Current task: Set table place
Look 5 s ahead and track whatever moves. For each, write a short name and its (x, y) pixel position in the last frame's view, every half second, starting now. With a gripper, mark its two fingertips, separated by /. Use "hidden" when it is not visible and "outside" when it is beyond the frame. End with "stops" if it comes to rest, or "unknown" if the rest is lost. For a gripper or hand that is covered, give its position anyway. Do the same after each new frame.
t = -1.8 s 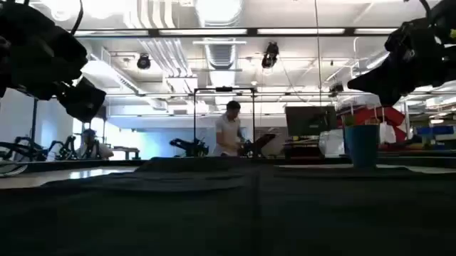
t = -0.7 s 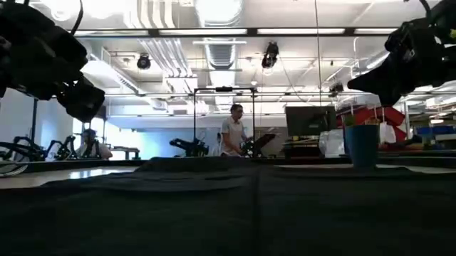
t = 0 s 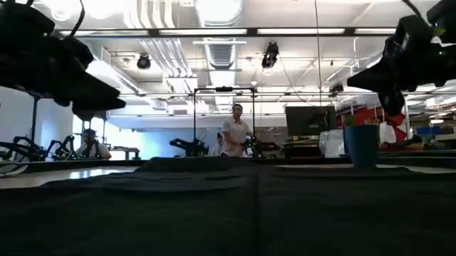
left gripper: (120, 92)/(126, 104) (129, 86)/(129, 102) (124, 35)/(126, 39) outside outside outside outside outside outside (154, 54)/(152, 56) (148, 86)/(145, 88)
right gripper: (347, 80)/(347, 85) (345, 62)/(344, 65) (345, 35)/(348, 38) outside outside outside outside outside outside (319, 20)/(322, 22) (322, 47)/(325, 50)

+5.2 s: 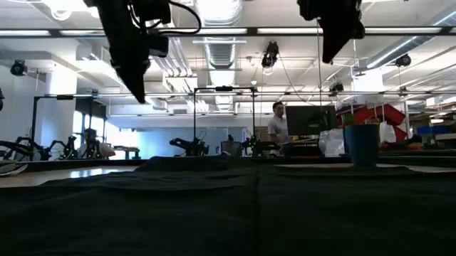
black cloth napkin: (228, 199) (228, 199) (228, 199) (228, 199) (228, 199) (227, 198) (225, 194) (243, 189) (264, 178) (244, 165) (242, 170)
left gripper: (145, 102)/(142, 104) (158, 115)/(155, 117) (170, 133)/(167, 135) (172, 141)/(165, 145) (171, 155)/(163, 158) (168, 149)/(165, 151) (175, 117)/(172, 118) (204, 110)/(201, 112) (228, 111)/(225, 112) (232, 109)/(229, 110) (231, 115)/(222, 117)
right gripper: (323, 61)/(327, 63) (341, 107)/(344, 109) (347, 122)/(351, 124) (347, 121)/(351, 123) (347, 121)/(351, 123) (348, 121)/(351, 123) (348, 121)/(352, 124) (341, 119)/(345, 122) (336, 117)/(340, 120) stops

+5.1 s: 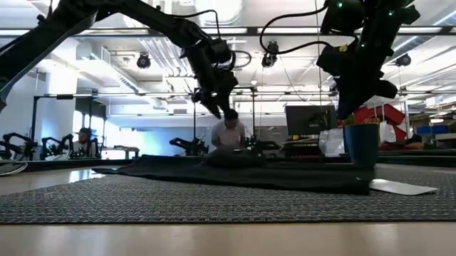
black cloth napkin: (242, 171) (242, 171) (242, 171) (242, 171) (242, 172) (242, 172) (249, 165) (269, 142) (227, 155) (186, 166) (192, 177)
left gripper: (230, 117)/(219, 119) (239, 95)/(229, 104) (239, 72)/(229, 91) (227, 117)/(217, 130) (227, 115)/(217, 129) (226, 113)/(217, 127) (222, 94)/(214, 108) (182, 36)/(177, 54) (113, 28)/(113, 45) outside outside
right gripper: (337, 117)/(341, 120) (365, 129)/(372, 133) (381, 115)/(417, 130) (390, 142)/(399, 151) (365, 158)/(377, 166) (339, 174)/(356, 181) (330, 154)/(337, 159) (290, 65)/(298, 71) (173, 66)/(180, 73) (37, 63)/(39, 73) (23, 65)/(26, 78)

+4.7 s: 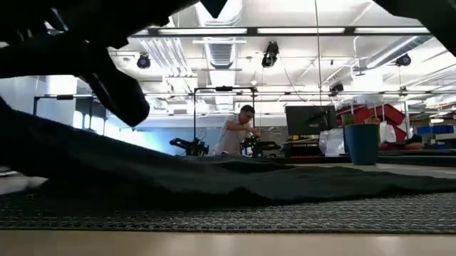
black cloth napkin: (189, 174) (194, 179) (199, 183) (203, 186) stops
left gripper: outside outside outside (64, 38)/(63, 59) (121, 58)/(116, 69) (144, 73)/(138, 83) (159, 85)/(152, 94) (161, 88)/(153, 97) (163, 90)/(155, 99) stops
right gripper: (0, 68)/(0, 77) (38, 64)/(44, 78) (75, 60)/(88, 79) (124, 64)/(139, 85) (213, 103)/(217, 110) (239, 132)/(245, 133) (257, 155)/(266, 153) (271, 162)/(282, 161) (278, 156)/(283, 157) (274, 153)/(283, 155) (276, 162)/(287, 163)

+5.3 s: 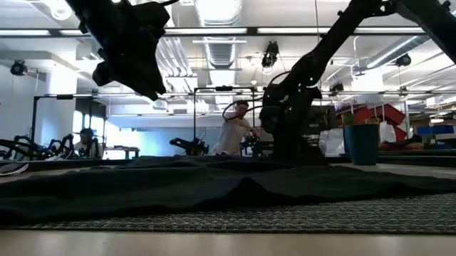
black cloth napkin: (203, 186) (221, 182) (225, 181) stops
left gripper: (165, 92)/(157, 100) (165, 92)/(157, 100) (167, 92)/(158, 100) (162, 95)/(155, 102) (167, 101)/(160, 106) (173, 107)/(166, 110) (168, 121)/(159, 125) (162, 135)/(152, 140) (156, 147)/(145, 152) (147, 149)/(140, 153) (152, 151)/(146, 155)
right gripper: (281, 164)/(286, 165) (293, 152)/(297, 154) (296, 156)/(301, 158) (301, 132)/(311, 135) (315, 107)/(325, 116) (330, 82)/(340, 97) (327, 83)/(336, 96) (325, 85)/(331, 94) (323, 86)/(328, 93) stops

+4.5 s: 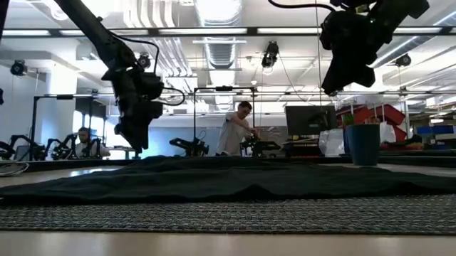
left gripper: (147, 149)/(140, 153) (152, 151)/(146, 155) (156, 154)/(152, 158) (173, 146)/(167, 150) (184, 139)/(181, 143) (184, 138)/(180, 144) (185, 137)/(178, 144) (185, 137)/(177, 145) (179, 140)/(171, 146) (169, 147)/(161, 150) (154, 157)/(147, 160)

